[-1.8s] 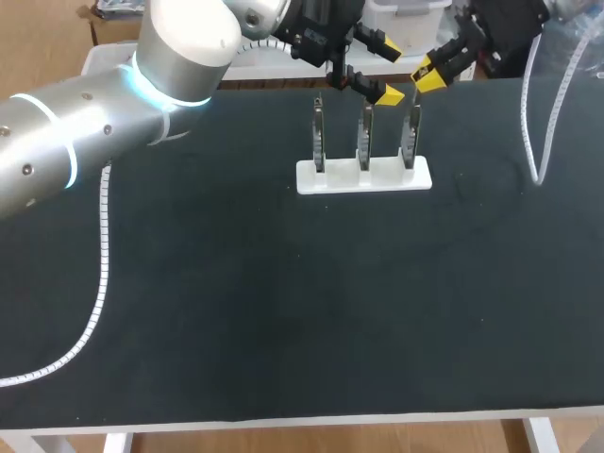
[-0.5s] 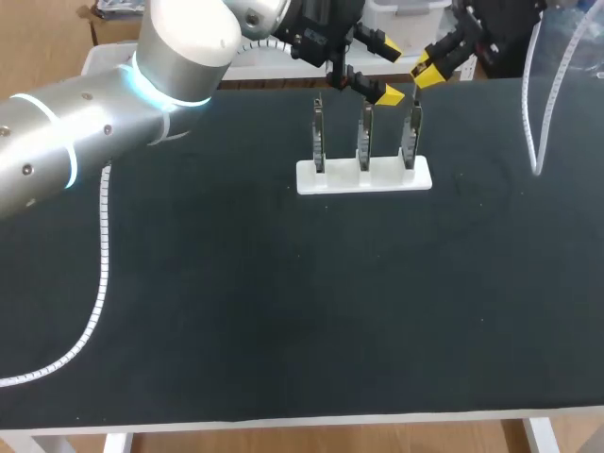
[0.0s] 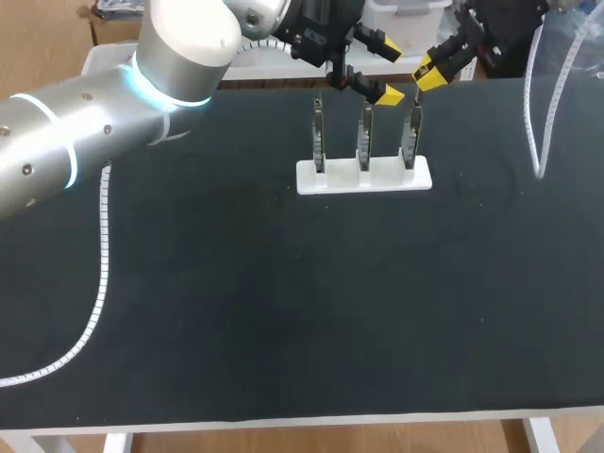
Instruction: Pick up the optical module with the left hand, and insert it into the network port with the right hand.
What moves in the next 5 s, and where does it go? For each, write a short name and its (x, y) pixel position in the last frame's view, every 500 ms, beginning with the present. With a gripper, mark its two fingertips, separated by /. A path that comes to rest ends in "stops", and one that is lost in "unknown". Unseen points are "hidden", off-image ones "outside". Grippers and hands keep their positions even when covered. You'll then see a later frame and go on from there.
small metal optical module: (418, 88) (416, 91) (416, 94) (415, 97) (416, 99) (416, 101) stops
robot's right gripper: (418, 84)/(415, 79) (417, 86)/(414, 81) (417, 87)/(414, 82) (415, 93)/(413, 88) (418, 100)/(409, 84) (420, 105)/(403, 74) (427, 99)/(409, 69) (420, 87)/(416, 79) (418, 84)/(418, 83) (417, 90)/(417, 89) (415, 85)/(415, 85)

